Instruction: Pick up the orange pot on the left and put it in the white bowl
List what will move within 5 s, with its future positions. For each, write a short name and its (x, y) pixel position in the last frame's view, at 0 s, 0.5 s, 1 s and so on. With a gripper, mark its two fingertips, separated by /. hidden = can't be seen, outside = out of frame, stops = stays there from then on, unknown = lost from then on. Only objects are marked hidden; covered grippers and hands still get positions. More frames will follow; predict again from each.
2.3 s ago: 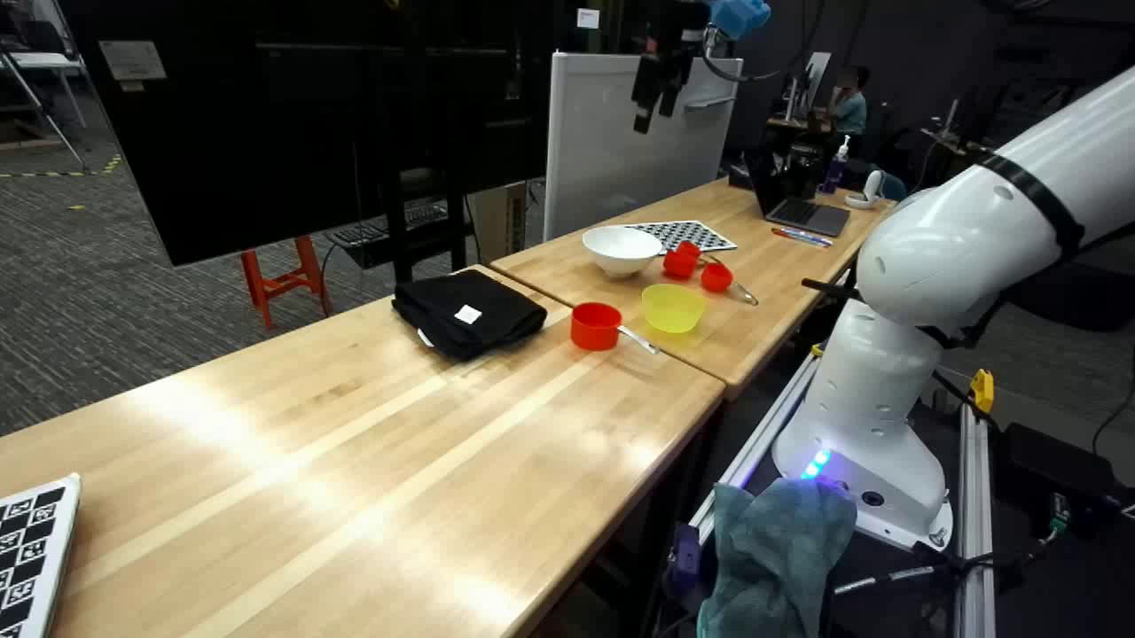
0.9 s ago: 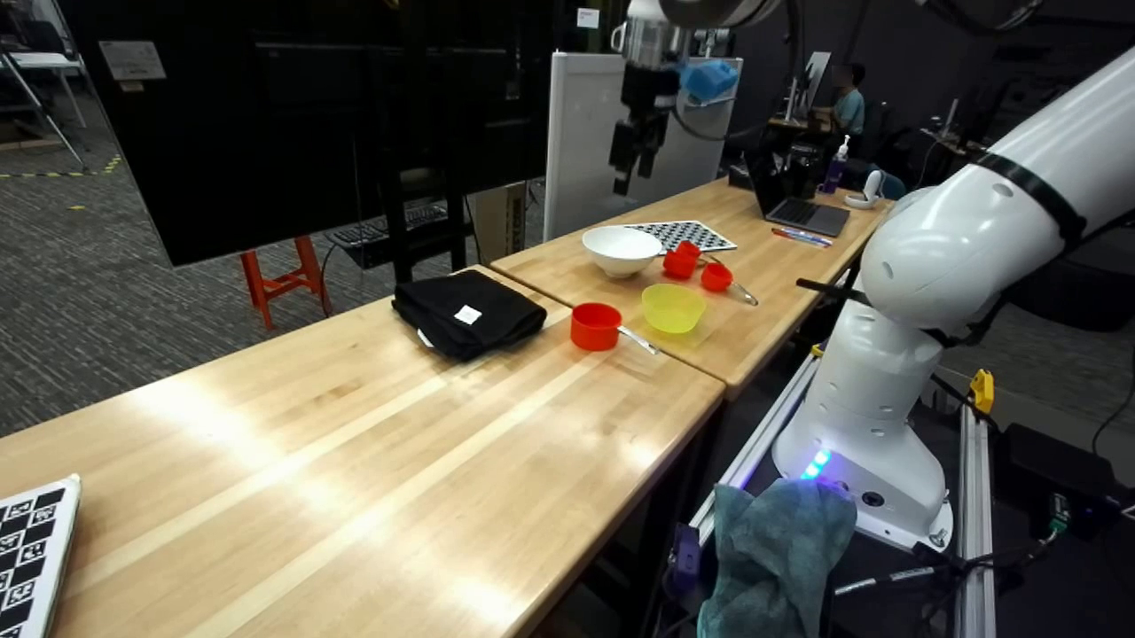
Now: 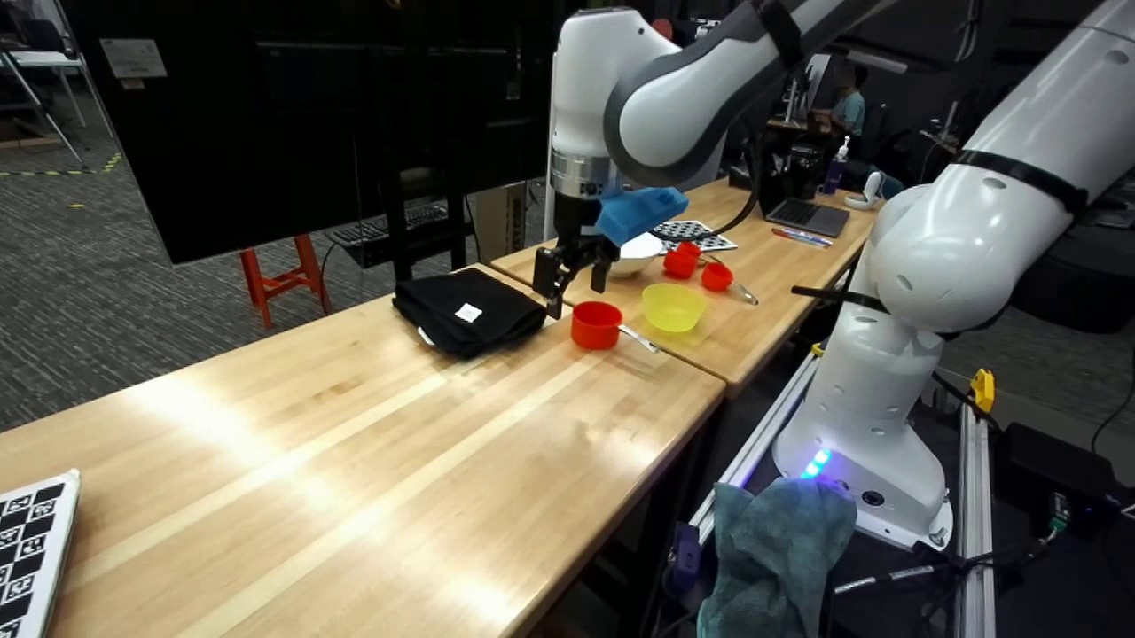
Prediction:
gripper: (594, 293)/(556, 316) (594, 287)/(554, 308) (615, 273)/(579, 288) (616, 292)/(578, 305) (606, 298)/(564, 306) (601, 308)/(556, 312) (601, 315)/(555, 320) (610, 321)/(570, 330) (618, 328)/(582, 337) (619, 333)/(588, 339) (607, 337)/(597, 339)

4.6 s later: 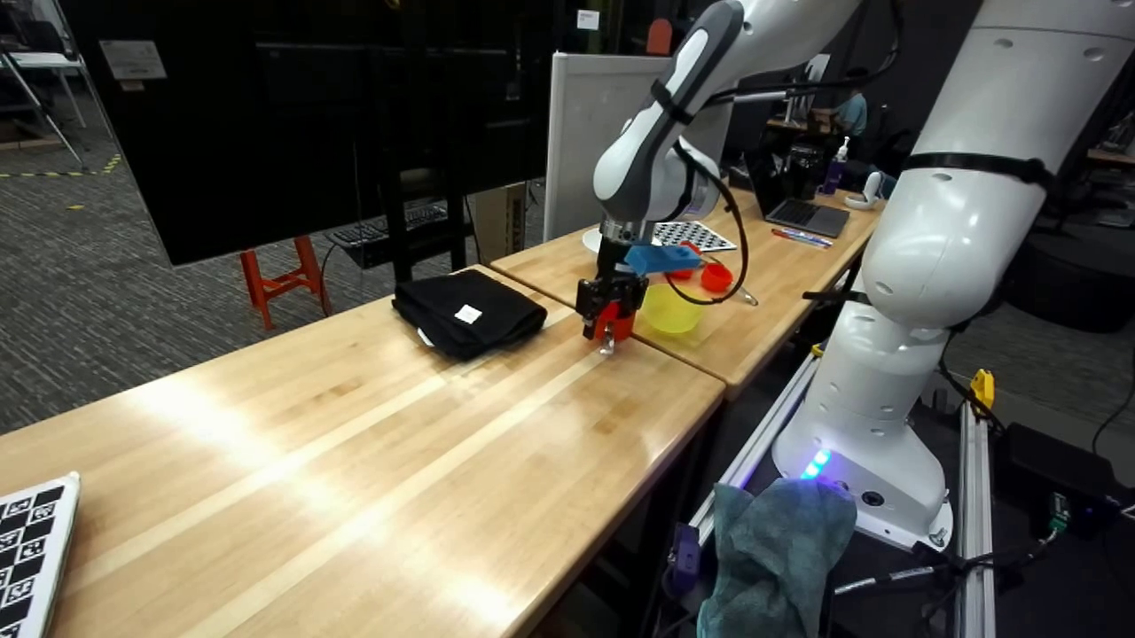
orange pot with metal handle: (612, 323) (616, 313) (620, 303) (626, 291) (649, 247) (673, 203) (692, 166) (678, 175) (664, 184) (652, 194) (647, 207)
gripper: (617, 332)/(589, 338) (604, 336)/(598, 338) (604, 330)/(602, 330) (607, 304)/(604, 305) (616, 260)/(614, 261) (646, 216)/(644, 217) (679, 170)/(677, 171) (668, 175)/(667, 175) (654, 187)/(653, 188) (645, 202)/(644, 202) (638, 213)/(637, 214)

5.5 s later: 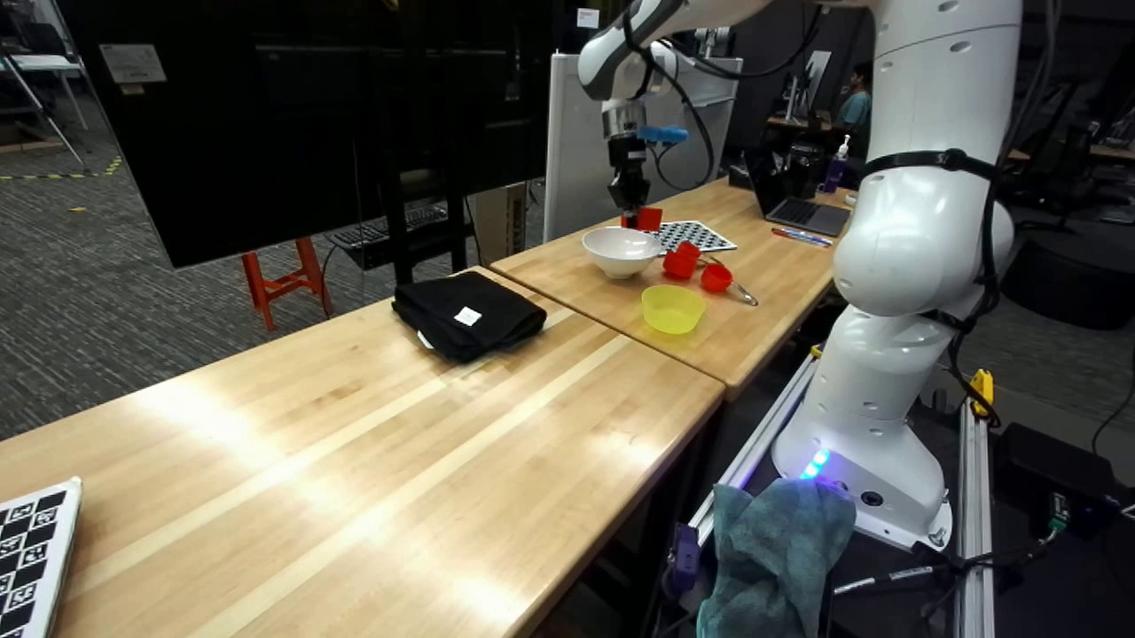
orange pot with metal handle: (642, 220) (645, 224) (649, 228) (648, 231) (635, 243) (625, 253) stops
gripper: (635, 227)/(633, 227) (642, 245)/(640, 245) (645, 243)/(643, 243) (643, 237)/(642, 237) (639, 233)/(637, 234) (641, 226)/(632, 228) (643, 212)/(626, 216) (644, 200)/(625, 204) stops

